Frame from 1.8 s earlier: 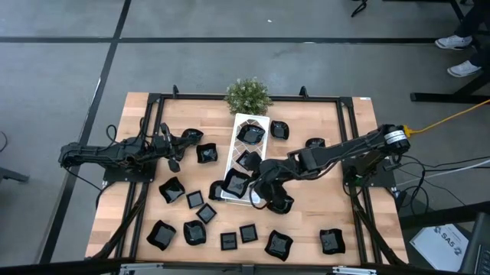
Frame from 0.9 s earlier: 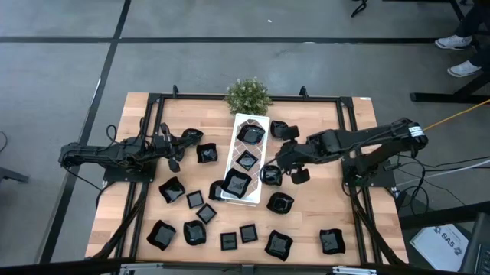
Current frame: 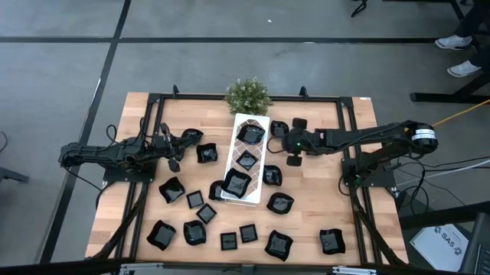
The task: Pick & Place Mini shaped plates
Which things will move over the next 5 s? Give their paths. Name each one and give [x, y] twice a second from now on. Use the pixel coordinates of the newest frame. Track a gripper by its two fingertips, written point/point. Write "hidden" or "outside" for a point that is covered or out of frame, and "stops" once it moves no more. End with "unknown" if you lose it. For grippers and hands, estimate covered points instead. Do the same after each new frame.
small black curved dish: [279, 130] [279, 130] [279, 130] [279, 130] [279, 130] [279, 130] [279, 129] [280, 125] [284, 114] [277, 112] [264, 119]
robot's right gripper: [283, 142]/[283, 137] [283, 140]/[284, 135] [282, 141]/[283, 136] [281, 140]/[282, 135] [281, 141]/[282, 136] [281, 142]/[282, 137] [281, 138]/[281, 136] [281, 134]/[281, 134] [286, 122]/[286, 121] [282, 115]/[282, 115] [272, 126]/[272, 126]

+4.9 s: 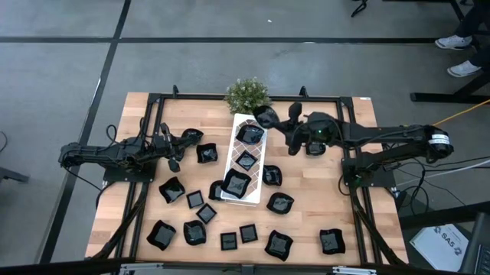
small black curved dish: [266, 117] [259, 128] [253, 131] [252, 132] [251, 132] [250, 132] stops
robot's right gripper: [273, 124]/[273, 124] [267, 134]/[267, 134] [262, 137]/[262, 137] [262, 138]/[262, 137] [263, 138]/[262, 134] [261, 137]/[261, 132] [260, 132]/[260, 132] [265, 129]/[265, 129] [265, 133]/[266, 132] [263, 131]/[263, 131] [269, 144]/[269, 144]

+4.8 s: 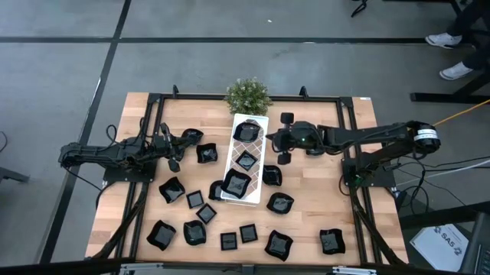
robot's right gripper: [266, 136]/[266, 136] [280, 143]/[280, 141] [291, 145]/[291, 145] [310, 150]/[310, 150] [309, 155]/[310, 152] [307, 162]/[309, 156] [309, 160]/[312, 155] [307, 159]/[310, 154] [308, 156]/[310, 152] [309, 154]/[309, 154] [306, 146]/[306, 146]

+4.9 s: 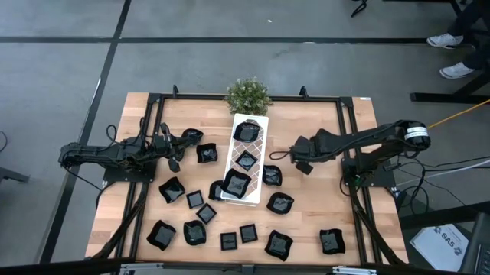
small black curved dish: [317, 142] [299, 122] [272, 116] [257, 121] [254, 125] [251, 128] [248, 131] stops
robot's right gripper: [308, 149]/[308, 149] [291, 129]/[291, 129] [269, 126]/[269, 126] [258, 132]/[258, 131] [253, 133]/[253, 133] [252, 133]/[252, 132] [251, 134]/[252, 130] [251, 134]/[252, 131] [257, 150]/[257, 146] [267, 178]/[267, 174] [282, 207]/[281, 204]

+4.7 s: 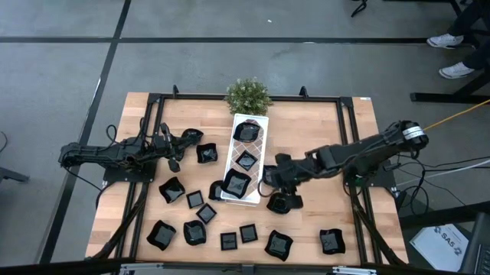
black wavy square plate: [332, 241] [332, 241] hidden hidden hidden [332, 241] [332, 241] [333, 239] [331, 225] [314, 209] [296, 193]
robot's right gripper: [273, 191]/[272, 187] [287, 216]/[286, 213] [300, 235]/[300, 231] [319, 250]/[319, 247] [325, 254]/[325, 251] [329, 262]/[330, 253] [330, 261]/[330, 250] [331, 252]/[331, 249] [330, 238]/[330, 238] [311, 220]/[311, 220] [297, 204]/[297, 204]

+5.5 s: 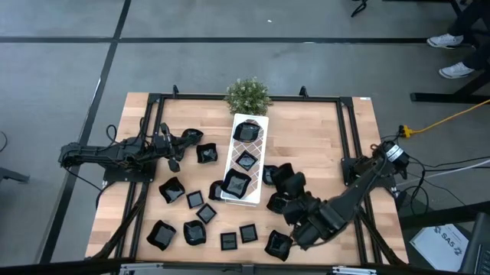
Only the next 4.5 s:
black wavy square plate: [283, 176] [263, 167] [249, 167] [242, 174] [238, 178] [236, 178] [236, 179] stops
robot's right gripper: [285, 187]/[285, 186] [266, 178]/[266, 178] [256, 175]/[256, 175] [248, 183]/[248, 183] [247, 189]/[247, 189] [245, 186]/[244, 186] [245, 187]/[244, 186] [245, 188]/[244, 186] [246, 189]/[242, 185] [259, 185]/[255, 179]

